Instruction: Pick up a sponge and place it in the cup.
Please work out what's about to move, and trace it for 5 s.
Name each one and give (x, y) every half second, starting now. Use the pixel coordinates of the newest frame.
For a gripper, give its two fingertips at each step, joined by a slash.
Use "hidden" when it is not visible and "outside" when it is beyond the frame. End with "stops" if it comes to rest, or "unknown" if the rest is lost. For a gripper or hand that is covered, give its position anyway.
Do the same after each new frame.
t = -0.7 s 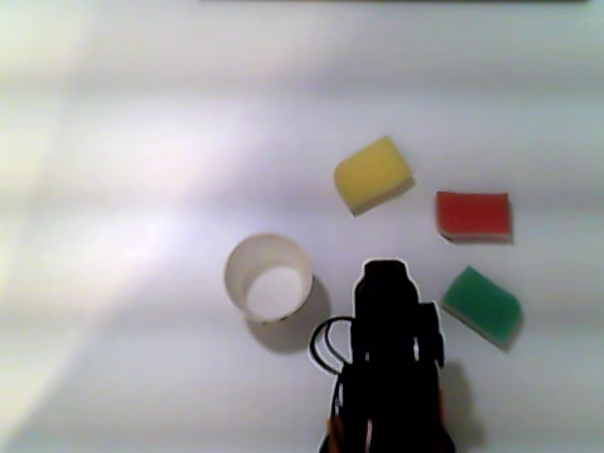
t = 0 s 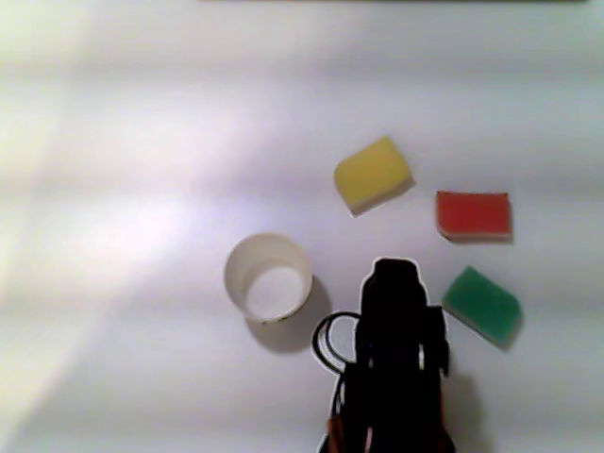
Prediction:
red sponge: (474, 217) (474, 217) (474, 217) (474, 217) (474, 217) (474, 217) (474, 217) hidden hidden hidden (272, 201)
black robot gripper: (396, 276)/(396, 280) (423, 245)/(422, 251) (449, 214)/(448, 221) (462, 203)/(457, 226) (465, 193)/(456, 237) (470, 188)/(457, 239) (468, 203)/(461, 230) (467, 210)/(464, 225) (469, 210)/(465, 224) (361, 186)/(363, 199) (270, 193)/(277, 204)

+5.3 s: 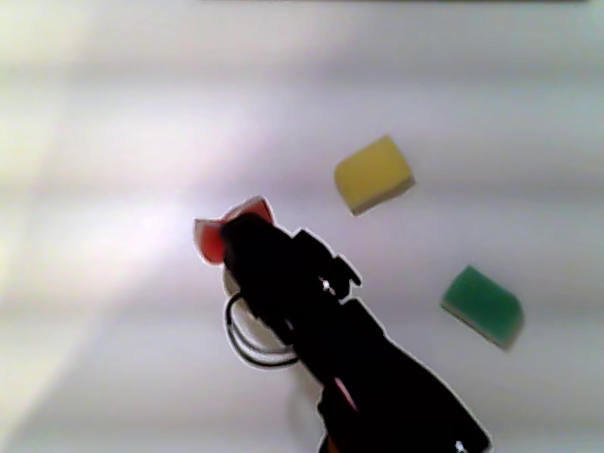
red sponge: (235, 232) (263, 259) hidden (271, 289) stops
black robot gripper: (231, 225)/(240, 235) (250, 240)/(266, 264) (244, 233)/(273, 272) (281, 186)/(302, 232) (350, 187)/(357, 236) (410, 202)/(405, 249) (405, 225)/(402, 257) (400, 248)/(398, 264) (392, 272)/(392, 277) stops

